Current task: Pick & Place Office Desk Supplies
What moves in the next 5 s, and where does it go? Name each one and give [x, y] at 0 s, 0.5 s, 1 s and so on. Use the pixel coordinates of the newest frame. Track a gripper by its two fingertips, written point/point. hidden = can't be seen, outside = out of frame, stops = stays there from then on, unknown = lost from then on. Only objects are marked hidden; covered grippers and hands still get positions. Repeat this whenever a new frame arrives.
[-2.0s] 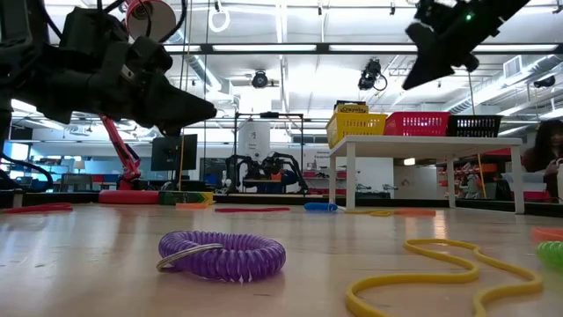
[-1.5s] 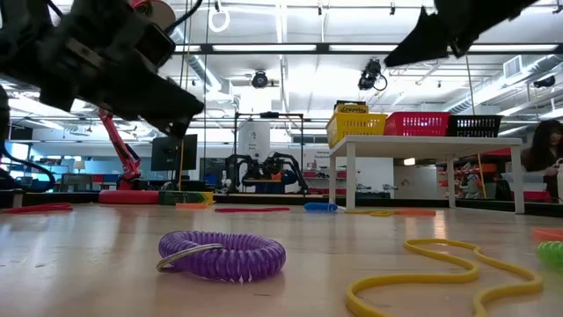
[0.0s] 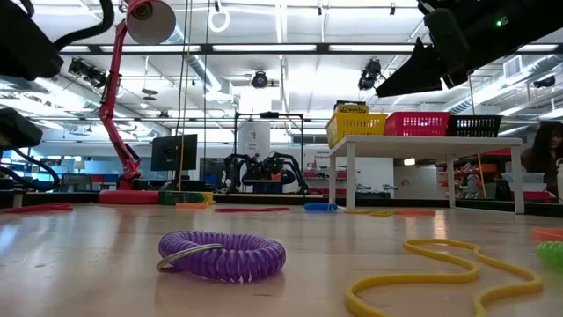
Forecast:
yellow and green crayon box: hidden hidden hidden [225, 123] [302, 152] [310, 176] [314, 188] [319, 200] [321, 204] stops
robot's left gripper: outside outside outside [216, 95]/[216, 96] [290, 126]/[290, 126] [304, 149]/[304, 153] [314, 134]/[313, 148] [292, 139]/[289, 153] [314, 166]/[314, 169] [318, 184]/[318, 186] [312, 192]/[311, 191]

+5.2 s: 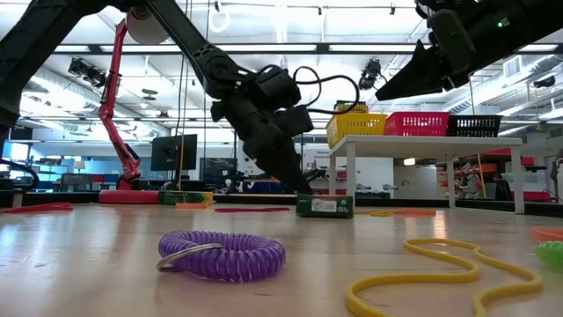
yellow and green crayon box: [325, 205] [321, 206] [328, 206] [330, 192] [332, 177] [332, 174] [332, 173] [329, 171] [333, 148] [351, 71] [354, 76]
robot's left gripper: [309, 194]/[307, 193] [321, 180]/[320, 179] [317, 199]/[316, 199] [318, 173]/[318, 173] [319, 142]/[319, 142] [321, 137]/[321, 138] [321, 137]/[321, 137] [318, 132]/[317, 138] [264, 120]/[261, 130] [214, 90]/[205, 80] [210, 98]/[201, 88]
robot's right gripper: [377, 95]/[377, 96] [377, 96]/[377, 96] [377, 96]/[377, 96] [378, 100]/[379, 100] [373, 113]/[376, 119] [351, 118]/[357, 129] [336, 143]/[342, 151] [338, 145]/[340, 148] [339, 135]/[340, 138] [362, 45]/[362, 47] [359, 72]/[358, 72]

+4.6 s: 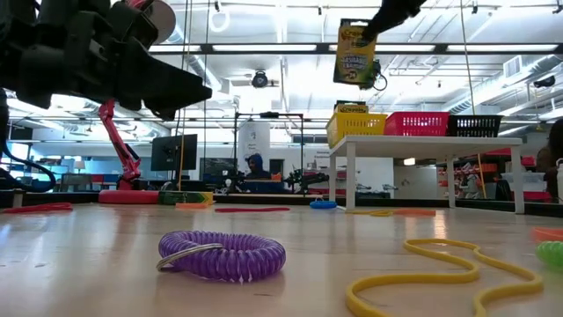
yellow and green crayon box: [355, 54] [353, 81] [351, 108] [351, 109] [352, 110] [356, 118] [358, 121] [358, 121] [358, 121] [351, 114] [354, 116]
robot's left gripper: [211, 93]/[202, 83] [210, 99]/[201, 89] [209, 102]/[200, 92] [208, 101]/[199, 90] [209, 101]/[199, 90] [208, 100]/[198, 89] [207, 103]/[197, 93] [206, 103]/[196, 91] [206, 103]/[196, 91] [212, 99]/[207, 88] [213, 106]/[213, 104]
robot's right gripper: [361, 37]/[361, 39] [357, 81]/[356, 80] [354, 97]/[353, 96] [359, 101]/[358, 99] [354, 97]/[354, 97] [355, 99]/[356, 97] [354, 87]/[357, 84] [367, 93]/[372, 95] [365, 100]/[367, 102] [356, 91]/[356, 91] [360, 94]/[360, 94]

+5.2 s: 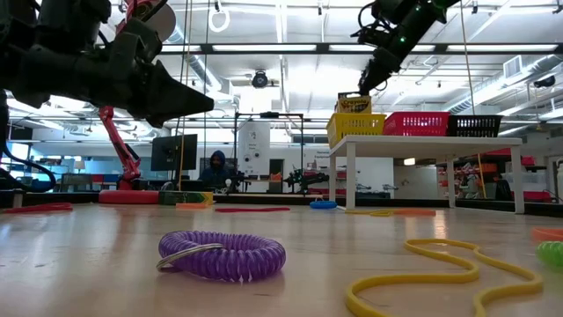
robot's left gripper: [213, 106]/[213, 104] [213, 106]/[213, 104] [213, 106]/[213, 104] [211, 129]/[211, 128] stops
robot's right gripper: [359, 94]/[359, 94] [357, 91]/[358, 91] [352, 67]/[353, 68] [386, 105]/[386, 105] [517, 177]/[512, 176] [561, 242]/[544, 235] [448, 130]/[448, 130] [409, 66]/[409, 66] [413, 109]/[413, 109] [401, 104]/[412, 102] [365, 60]/[366, 60]

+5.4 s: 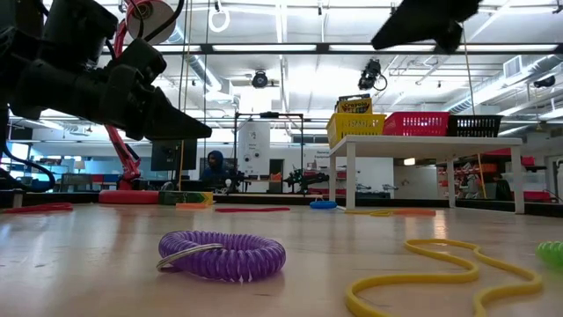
green coil keychain: [559, 254] [559, 254] [560, 253] [538, 218] [481, 135] [458, 100] [458, 100] [459, 115] hidden hidden hidden
robot's left gripper: [210, 133]/[210, 132] [211, 133]/[210, 131] [211, 133]/[210, 132] [211, 133]/[210, 132] [211, 133]/[210, 131] [211, 132]/[210, 131] [211, 133]/[210, 132] [211, 133]/[210, 131] [211, 133]/[210, 132] [221, 116]/[221, 114] [209, 131]/[209, 131]
robot's right gripper: [373, 44]/[373, 44] [462, 138]/[462, 143] outside/[557, 236] outside [479, 158]/[478, 158] [436, 80]/[436, 80] [452, 96]/[453, 95] [450, 112]/[455, 108] [456, 92]/[462, 88] [407, 78]/[407, 78] [387, 60]/[387, 60]

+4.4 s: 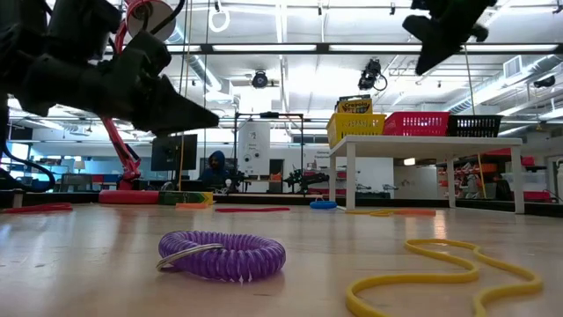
orange wristband: [191, 205] [191, 205] [191, 205] [191, 205] [195, 198] [205, 203] [210, 206] [210, 206] [208, 206] [209, 205] [216, 200]
robot's left gripper: [218, 122]/[217, 120] [214, 117]/[214, 117] [190, 166]/[190, 167] [186, 202]/[185, 205] [195, 193]/[195, 193] [239, 147]/[239, 148] [209, 190]/[209, 191] [206, 206]/[206, 207] [222, 169]/[222, 170] [211, 197]/[211, 197] [219, 202]/[219, 202]
robot's right gripper: [419, 72]/[419, 72] [382, 62]/[382, 62] [401, 65]/[401, 65] [401, 66]/[401, 67] [401, 66]/[401, 66] [400, 76]/[400, 77] [395, 78]/[395, 79] [395, 78]/[395, 79] [395, 81]/[395, 81] [395, 79]/[395, 80] [391, 82]/[391, 83]

